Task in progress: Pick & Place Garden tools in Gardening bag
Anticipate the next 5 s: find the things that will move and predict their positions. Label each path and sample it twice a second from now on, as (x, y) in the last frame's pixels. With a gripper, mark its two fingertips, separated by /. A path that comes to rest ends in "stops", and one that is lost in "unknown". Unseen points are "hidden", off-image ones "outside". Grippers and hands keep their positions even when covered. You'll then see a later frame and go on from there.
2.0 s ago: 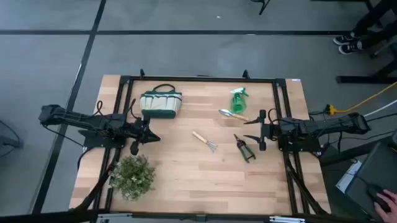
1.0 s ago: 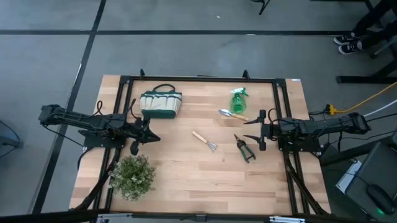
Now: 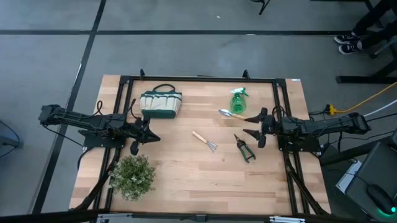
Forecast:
robot's left gripper: (161, 140)/(160, 140) (161, 140)/(160, 140) (161, 139)/(161, 139) (162, 130)/(162, 130) (160, 113)/(160, 113) (163, 104)/(163, 104) (163, 97)/(165, 98) (167, 89)/(169, 92) (170, 95)/(172, 99) (174, 101)/(175, 105) (171, 108)/(171, 112)
robot's right gripper: (243, 129)/(244, 120) (241, 120)/(243, 112) (224, 112)/(229, 104) (212, 117)/(217, 110) (212, 125)/(214, 117) (212, 123)/(215, 113) (212, 118)/(216, 108) stops

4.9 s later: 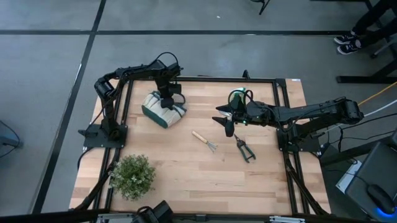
green and white gardening bag: (164, 109) (165, 110) (165, 110) (163, 110) (161, 110) (160, 110) (159, 110) (159, 110) (171, 107) (196, 98) (195, 107)
robot's left gripper: (172, 107)/(172, 111) (176, 113)/(174, 116) (180, 113)/(177, 117) (173, 114)/(170, 118) (170, 117)/(170, 117) (186, 108)/(185, 111) (182, 110)/(183, 115) (181, 113)/(181, 114) (186, 105)/(186, 105) (198, 83)/(198, 83) (202, 104)/(202, 104)

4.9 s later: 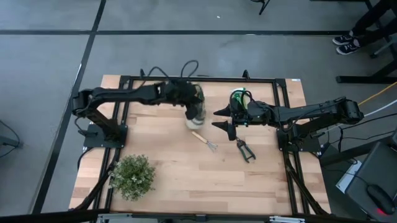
hand rake with wooden handle: (205, 141) (205, 141) (205, 141) (205, 141) (205, 141) (205, 141) (205, 141) (205, 141) (205, 141) (207, 135) (211, 122)
robot's left gripper: (201, 101)/(201, 101) (198, 108)/(198, 108) (190, 103)/(192, 107) (182, 104)/(184, 109) (178, 107)/(179, 113) (191, 124)/(189, 130) (204, 128)/(202, 134) (208, 135)/(205, 140) (205, 138)/(202, 143) (202, 141)/(201, 142) (205, 135)/(205, 137)
robot's right gripper: (212, 123)/(214, 114) (213, 125)/(214, 115) (212, 124)/(214, 115) (213, 126)/(214, 116) (217, 137)/(219, 129) (217, 143)/(218, 134) (223, 143)/(222, 138) (249, 128)/(239, 121) (260, 124)/(248, 115) stops

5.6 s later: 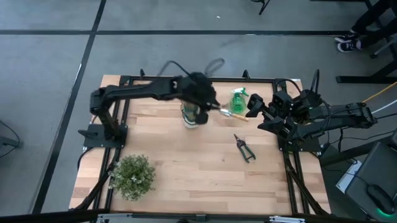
hand rake with wooden handle: (215, 107) (206, 89) (197, 82) (191, 88) (192, 89) (194, 95) (194, 100) (194, 100) (194, 100) hidden hidden
robot's left gripper: (219, 106)/(219, 108) (205, 82)/(206, 84) (196, 84)/(196, 85) (189, 88)/(191, 89) (192, 90)/(193, 92) (192, 89)/(194, 92) (193, 91)/(196, 94) (193, 92)/(195, 97) (190, 98)/(191, 103) (194, 109)/(194, 114) (194, 107)/(194, 112)
robot's right gripper: (258, 126)/(246, 116) (257, 127)/(245, 116) (255, 128)/(244, 117) (246, 127)/(238, 116) (244, 125)/(237, 114) (244, 125)/(237, 114) (244, 125)/(237, 114) (234, 120)/(231, 111) (224, 126)/(224, 118) (221, 126)/(222, 118) (221, 126)/(222, 119)

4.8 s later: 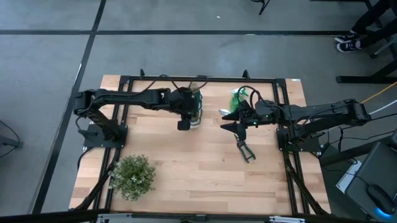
green and white gardening bag: (192, 106) (190, 106) (193, 108) (195, 110) (196, 111) (197, 114) (201, 114) (206, 114) (209, 115) (210, 122) (210, 123)
hand rake with wooden handle: hidden hidden hidden hidden hidden hidden hidden (206, 109) (208, 110) (209, 116) (209, 117)
robot's left gripper: (196, 110)/(196, 115) (190, 110)/(190, 112) (190, 103)/(190, 103) (196, 110)/(196, 110) (199, 115)/(199, 115) (197, 116)/(197, 117) (190, 108)/(190, 109) (184, 110)/(186, 114) (189, 110)/(191, 114) (194, 110)/(195, 115) (198, 110)/(199, 115)
robot's right gripper: (221, 126)/(222, 119) (221, 126)/(222, 119) (220, 125)/(222, 118) (213, 126)/(215, 117) (204, 130)/(205, 119) (206, 130)/(206, 126) (207, 129)/(207, 129) (214, 127)/(214, 127) (216, 129)/(216, 129) (216, 137)/(216, 137) (214, 138)/(214, 134)

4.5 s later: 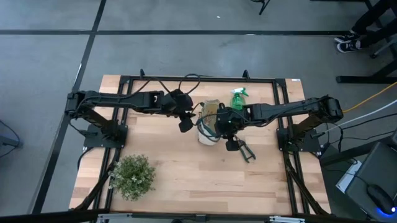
robot's left gripper: (194, 110)/(195, 115) (198, 110)/(199, 115) (198, 110)/(199, 115) (196, 110)/(197, 115) (196, 107)/(196, 113) (195, 105)/(196, 110) (194, 102)/(196, 108) (194, 100)/(195, 105) stops
robot's right gripper: (216, 137)/(216, 137) (214, 138)/(214, 134) (229, 124)/(229, 118) (244, 122)/(246, 116) (242, 124)/(244, 119) (244, 121)/(246, 117) (245, 120)/(246, 116) (243, 124)/(244, 120) (239, 124)/(240, 122) (235, 128)/(236, 127) (230, 128)/(231, 127)

